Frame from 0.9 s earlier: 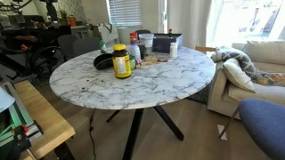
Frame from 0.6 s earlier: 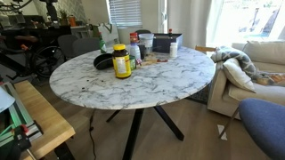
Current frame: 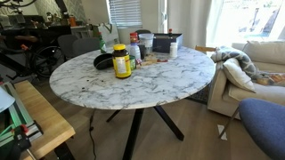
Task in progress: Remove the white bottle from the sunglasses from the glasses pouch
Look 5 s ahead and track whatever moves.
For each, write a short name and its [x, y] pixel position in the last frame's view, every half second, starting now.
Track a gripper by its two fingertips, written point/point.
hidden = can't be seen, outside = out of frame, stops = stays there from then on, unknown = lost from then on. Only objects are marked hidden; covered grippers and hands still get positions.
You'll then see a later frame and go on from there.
gripper: [68, 19]/[65, 14] [90, 10]/[86, 7] [92, 18]/[92, 14] [96, 20]/[96, 16] [105, 43]/[107, 37] [106, 43]/[107, 38] [102, 50]/[99, 45] [105, 47]/[101, 43] [106, 51]/[103, 50] [104, 54]/[101, 53] [105, 57]/[101, 56]

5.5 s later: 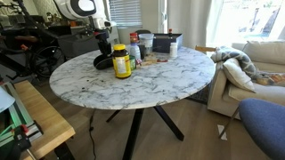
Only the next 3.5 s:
small white bottle: hidden hidden hidden [104, 51] [95, 48] [94, 56] hidden hidden
gripper: [109, 60]/[106, 59] [111, 66]/[108, 65] [110, 66]/[108, 65] [107, 53]/[105, 52] [95, 51]/[92, 50] [94, 59]/[91, 59] [99, 60]/[95, 59] [102, 46]/[94, 44]

